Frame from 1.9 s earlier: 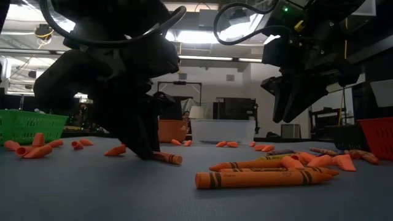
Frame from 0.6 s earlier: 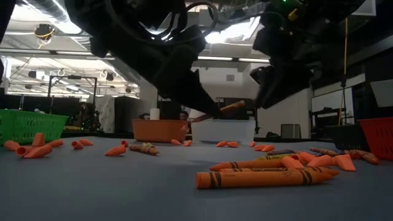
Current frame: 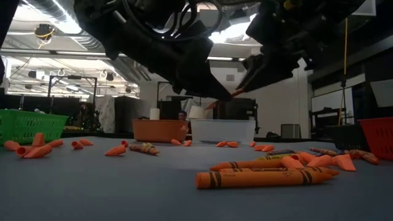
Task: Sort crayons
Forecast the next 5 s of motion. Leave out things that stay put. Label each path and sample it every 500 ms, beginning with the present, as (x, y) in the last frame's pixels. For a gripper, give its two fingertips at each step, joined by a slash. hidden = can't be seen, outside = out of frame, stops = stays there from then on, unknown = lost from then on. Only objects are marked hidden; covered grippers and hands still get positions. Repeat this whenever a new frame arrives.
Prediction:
orange crayon: (225, 99) (225, 96) (225, 95) (225, 95) (253, 90) (300, 83) (360, 82) hidden hidden hidden hidden
robot's left gripper: (229, 97)/(229, 97) (231, 92)/(232, 92) (233, 90)/(233, 89) (233, 90)/(233, 90) (232, 90)/(234, 89) (234, 90)/(237, 87) (233, 92)/(236, 89) (231, 94)/(235, 92) (232, 94)/(235, 91) (212, 86)/(213, 84) (172, 119)/(170, 118)
robot's right gripper: (244, 89)/(238, 90) (239, 84)/(234, 86) (239, 84)/(234, 86) (237, 85)/(236, 85) (239, 87)/(238, 87) (282, 83)/(281, 84) (371, 67)/(369, 69) outside outside outside outside

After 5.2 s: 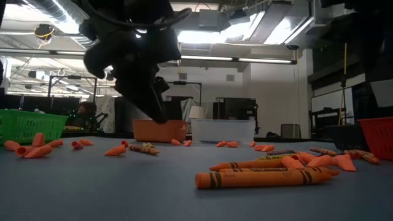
orange crayon: (144, 150) (144, 150) (144, 150) (142, 150) (139, 150) (189, 124) (228, 73) (237, 32) (236, 25) (236, 26) (239, 32)
robot's left gripper: (166, 123)/(163, 121) (162, 123)/(156, 122) (156, 127)/(149, 126) (152, 156)/(144, 157) (153, 157)/(152, 157) (201, 129)/(201, 129) (243, 60)/(243, 59) (246, 12)/(247, 11) (245, 1)/(245, 1) (245, 3)/(245, 2) (246, 7)/(246, 7)
robot's right gripper: outside/(370, 71) (380, 63)/(358, 69) (381, 64)/(358, 70) (382, 64)/(359, 70) (376, 56)/(356, 60) (352, 59)/(338, 63) (306, 55)/(298, 56) (263, 18)/(262, 23) (240, 14)/(238, 21) (236, 17)/(235, 21) (237, 24)/(236, 25)

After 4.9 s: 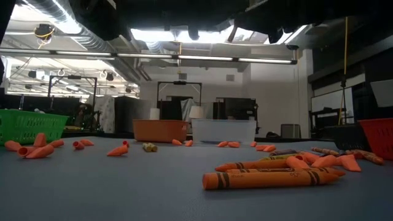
orange crayon: (235, 28) (253, 49) (345, 64) (385, 79) (389, 84) hidden hidden hidden hidden hidden hidden
yellow crayon: (147, 147) (147, 147) (147, 147) (147, 147) (147, 147) (147, 147) (147, 147) (147, 147) (144, 147) (140, 147) (134, 147)
robot's left gripper: (245, 5)/(246, 4) (245, 34)/(248, 30) (241, 61)/(244, 58) (241, 61)/(244, 58) (229, 59)/(233, 58) (200, 82)/(204, 77) (157, 120)/(165, 115) (144, 134)/(152, 131) (140, 145)/(149, 143) (135, 148)/(144, 146) (136, 148)/(141, 147)
robot's right gripper: (236, 21)/(236, 22) (246, 47)/(246, 48) (354, 67)/(352, 70) outside outside outside outside outside stops

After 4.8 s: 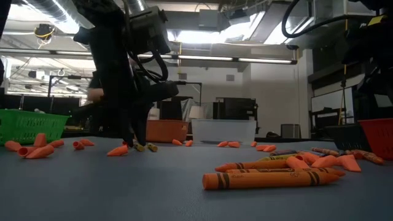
yellow crayon: (139, 147) (128, 147) (126, 125) (122, 93) (60, 85) (34, 87) hidden hidden hidden hidden hidden
robot's left gripper: (134, 148)/(143, 146) (138, 147)/(139, 147) (141, 140)/(141, 140) (134, 96)/(134, 95) (67, 92)/(67, 92) (46, 90)/(46, 90) (24, 105)/(24, 105) (21, 107)/(23, 108) (24, 108)/(29, 110) stops
robot's right gripper: outside outside (337, 61)/(327, 67) (304, 57)/(297, 60) (284, 81)/(278, 79) (270, 116)/(266, 113) (265, 127)/(258, 123) (265, 127)/(258, 123) (273, 138)/(264, 133) (283, 146)/(272, 142) (284, 147)/(273, 143)

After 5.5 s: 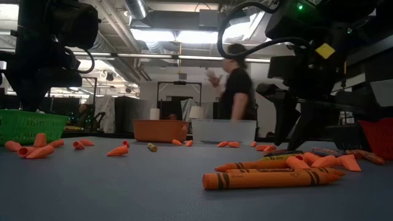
red-orange crayon: (278, 152) (272, 152) (268, 152) (262, 138) (283, 117) (365, 103) hidden hidden hidden hidden hidden
robot's left gripper: (25, 108)/(30, 110) (29, 107)/(34, 110) (50, 108)/(55, 110) (80, 110)/(86, 111) (138, 87)/(142, 84) (170, 51)/(172, 44) (222, 47)/(225, 35) (278, 21)/(285, 7) (276, 29)/(283, 16) (281, 24)/(288, 8) (257, 70)/(263, 61)
robot's right gripper: (287, 149)/(276, 144) (286, 154)/(276, 149) (280, 155)/(279, 155) (271, 139)/(270, 139) (295, 115)/(294, 115) (381, 92)/(377, 92) outside outside outside outside outside

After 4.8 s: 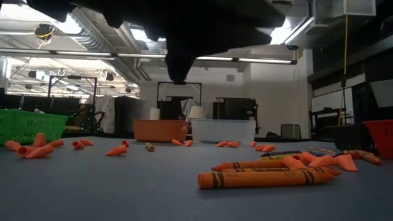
orange crayon: (255, 166) (255, 166) (254, 166) (258, 167) (259, 163) (257, 152) (207, 84) (146, 29) hidden hidden hidden
orange Crayola crayon: (265, 179) (265, 179) (265, 179) (271, 180) (278, 188) (285, 207) (287, 218) stops
orange Crayola crayon: (280, 174) (280, 174) (280, 174) (287, 176) (296, 181) (310, 193) (321, 207) (323, 213) (320, 208) stops
orange eraser cap: (295, 164) (295, 164) (295, 164) (309, 167) (318, 170) (321, 171) stops
robot's left gripper: (274, 35)/(281, 20) (251, 109)/(258, 104) (243, 158)/(249, 158) (228, 171)/(232, 173) (229, 173)/(229, 173) (229, 167)/(230, 167) (199, 69)/(199, 69) (63, 18)/(63, 17) outside outside (10, 40)/(17, 35)

